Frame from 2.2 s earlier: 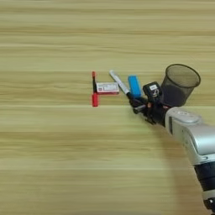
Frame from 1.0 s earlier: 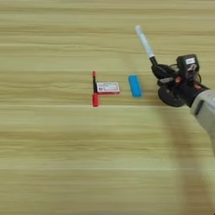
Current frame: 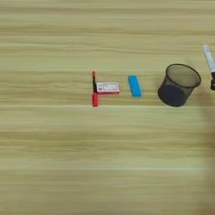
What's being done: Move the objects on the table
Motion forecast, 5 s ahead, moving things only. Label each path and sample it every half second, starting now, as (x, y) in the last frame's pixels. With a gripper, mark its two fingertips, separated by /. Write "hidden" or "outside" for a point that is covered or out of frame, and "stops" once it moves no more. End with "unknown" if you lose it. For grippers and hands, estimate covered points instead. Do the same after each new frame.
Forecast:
white marker with black cap: (212, 65) (200, 86) (199, 87) (199, 87) (199, 87) (199, 87) hidden hidden hidden hidden hidden
black mesh pen holder: (179, 85) (179, 85) (179, 85) (178, 85) (177, 84) (177, 84) (176, 83) (175, 82) (173, 80) (169, 76) (168, 76)
black robot gripper: (212, 81)/(213, 79) (200, 100)/(208, 98) (195, 100)/(207, 99) (188, 102)/(206, 97) (181, 103)/(206, 96) (173, 105)/(205, 95) (168, 98)/(200, 88) (162, 92)/(194, 82) (157, 86)/(188, 76) (152, 81)/(181, 72) (153, 80)/(182, 71)

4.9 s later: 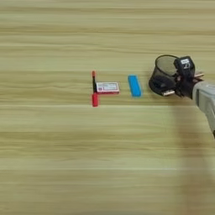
blue rectangular case: (135, 86) (135, 86) (135, 86) (135, 86) (135, 86) (135, 86) (135, 86) (135, 86) (135, 86) (131, 85) (126, 84)
black robot gripper: (152, 79)/(181, 70) (158, 86)/(189, 77) (156, 105)/(185, 92) (135, 111)/(160, 99) (126, 109)/(150, 97) (123, 103)/(147, 92) (120, 96)/(143, 87) (120, 95)/(142, 86) (121, 94)/(140, 87) (123, 93)/(136, 88) (125, 93)/(133, 89)

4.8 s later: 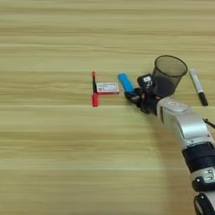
blue rectangular case: (127, 84) (125, 84) (127, 85) (133, 78) (145, 60) (177, 47) (198, 51) (200, 65) (194, 77) (189, 82) (184, 85)
black robot gripper: (125, 93)/(133, 89) (125, 93)/(133, 89) (127, 94)/(135, 90) (132, 88)/(141, 84) (143, 71)/(154, 68) (174, 59)/(185, 56) (193, 62)/(205, 61) (195, 74)/(206, 74) (189, 84)/(200, 84) (182, 88)/(197, 88) (175, 91)/(194, 90)

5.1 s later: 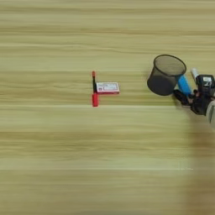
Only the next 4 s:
black robot gripper: (173, 90)/(196, 90) (168, 86)/(200, 83) (168, 97)/(201, 87) (145, 107)/(170, 91) (128, 111)/(148, 95) (116, 108)/(136, 93) (109, 102)/(128, 87) (106, 98)/(124, 83) (104, 97)/(122, 82)

